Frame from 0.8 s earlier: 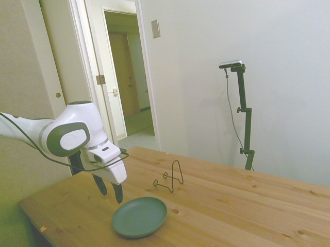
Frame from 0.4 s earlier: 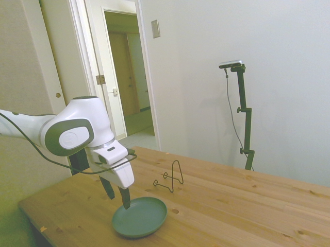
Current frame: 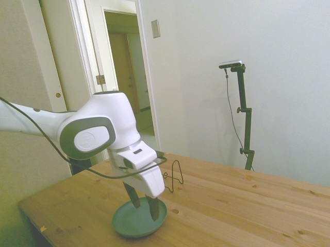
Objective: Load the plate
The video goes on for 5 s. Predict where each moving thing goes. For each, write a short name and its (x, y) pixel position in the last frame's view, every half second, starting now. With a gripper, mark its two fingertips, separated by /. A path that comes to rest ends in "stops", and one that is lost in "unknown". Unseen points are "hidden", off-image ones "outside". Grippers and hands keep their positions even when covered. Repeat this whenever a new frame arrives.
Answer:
teal plate: (140, 217) (140, 217) (140, 217) (140, 217) (140, 217) (140, 217) (139, 217) (137, 218) (129, 217) (119, 192) (113, 160)
gripper: (153, 215)/(137, 204) (179, 235)/(159, 219) (167, 232)/(150, 216) (164, 229)/(148, 214) (163, 230)/(147, 215) (162, 230)/(148, 217) (161, 230)/(154, 224) (156, 228)/(155, 227) (148, 226)/(148, 226) (133, 193)/(133, 193) (120, 146)/(120, 146)

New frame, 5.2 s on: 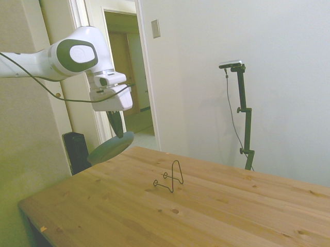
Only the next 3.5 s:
teal plate: (111, 148) (140, 146) (155, 149) (161, 154) (168, 159) (168, 162) (168, 164) (168, 166)
gripper: (121, 136)/(121, 136) (151, 126)/(151, 126) (162, 132)/(162, 132) (164, 135)/(164, 136) (172, 139)/(172, 139) (171, 143)/(171, 143) (171, 145)/(171, 145) (165, 141)/(161, 144)

